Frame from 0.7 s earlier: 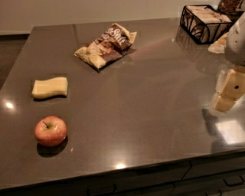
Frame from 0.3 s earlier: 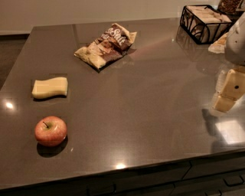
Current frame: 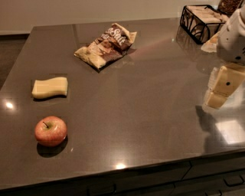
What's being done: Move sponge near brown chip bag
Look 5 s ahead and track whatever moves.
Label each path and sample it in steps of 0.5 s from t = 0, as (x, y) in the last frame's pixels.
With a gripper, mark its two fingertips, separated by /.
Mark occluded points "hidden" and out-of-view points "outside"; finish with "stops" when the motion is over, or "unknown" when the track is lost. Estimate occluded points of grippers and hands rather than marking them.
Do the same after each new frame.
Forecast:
yellow sponge: (50, 88) (50, 88) (50, 88) (50, 88) (50, 88) (50, 88) (50, 88) (50, 88) (51, 86) (58, 79) (77, 64)
robot gripper: (208, 110)/(203, 48) (172, 100)/(170, 47) (138, 91)/(142, 43) (110, 88)/(118, 42) (89, 92)/(98, 47) (68, 96)/(78, 53) (58, 100)/(68, 58) (55, 104)/(63, 64) (55, 99)/(61, 71) (62, 88)/(66, 71) (80, 72)/(84, 57)

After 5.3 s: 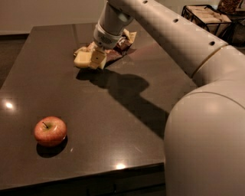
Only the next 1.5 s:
yellow sponge: (90, 60) (104, 60) (113, 62) (117, 68)
robot gripper: (93, 68)/(97, 53) (106, 68)/(110, 53) (114, 70)/(118, 55) (115, 75)/(122, 51)

